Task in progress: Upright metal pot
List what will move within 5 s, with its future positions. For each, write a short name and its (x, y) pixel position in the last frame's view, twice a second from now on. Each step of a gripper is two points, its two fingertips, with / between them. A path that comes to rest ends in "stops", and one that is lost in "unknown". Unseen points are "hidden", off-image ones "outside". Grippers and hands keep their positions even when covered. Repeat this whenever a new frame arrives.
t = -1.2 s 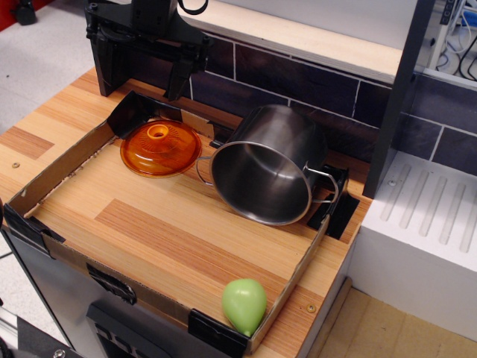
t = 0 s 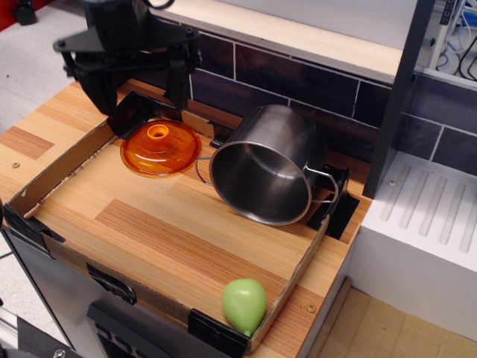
metal pot: (268, 164) (268, 164) (268, 164) (268, 164) (268, 164) (266, 163) (253, 161) (221, 170) (229, 169) (240, 178) (244, 177)
black robot gripper: (109, 115)/(180, 109) (161, 164)/(229, 140) (202, 175)/(266, 137) (250, 194)/(310, 154) (276, 202)/(332, 165) (293, 195)/(339, 165) (289, 185)/(317, 176) (252, 187)/(277, 170) (260, 167)/(284, 153) (262, 151)/(284, 143) (245, 162)/(281, 148)

